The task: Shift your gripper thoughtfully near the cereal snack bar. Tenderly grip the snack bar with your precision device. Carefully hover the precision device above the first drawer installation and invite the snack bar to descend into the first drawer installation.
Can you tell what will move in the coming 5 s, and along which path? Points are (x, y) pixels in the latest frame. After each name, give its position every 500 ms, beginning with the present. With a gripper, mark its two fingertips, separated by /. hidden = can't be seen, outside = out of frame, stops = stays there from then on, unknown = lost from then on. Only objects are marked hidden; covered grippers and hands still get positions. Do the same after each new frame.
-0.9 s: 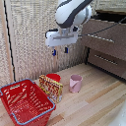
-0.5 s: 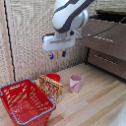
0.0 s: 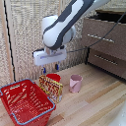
yellow granola bar box: (51, 89) (51, 89) (51, 88) (51, 87) (51, 82) (55, 67) (58, 52) (61, 33) (66, 13) (74, 0) hidden
gripper: (57, 69)/(46, 71) (56, 79)/(45, 83) (55, 83)/(45, 88) (53, 84)/(46, 86) (51, 77)/(48, 78) (54, 63)/(51, 64) (57, 49)/(55, 51) (59, 29)/(56, 31) (64, 8)/(61, 10) outside outside

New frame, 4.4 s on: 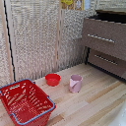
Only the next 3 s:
yellow granola bar box: (74, 0) hidden hidden hidden (118, 0) (117, 6) hidden
gripper: outside outside outside outside outside outside/(117, 0) (121, 5)/(112, 8)

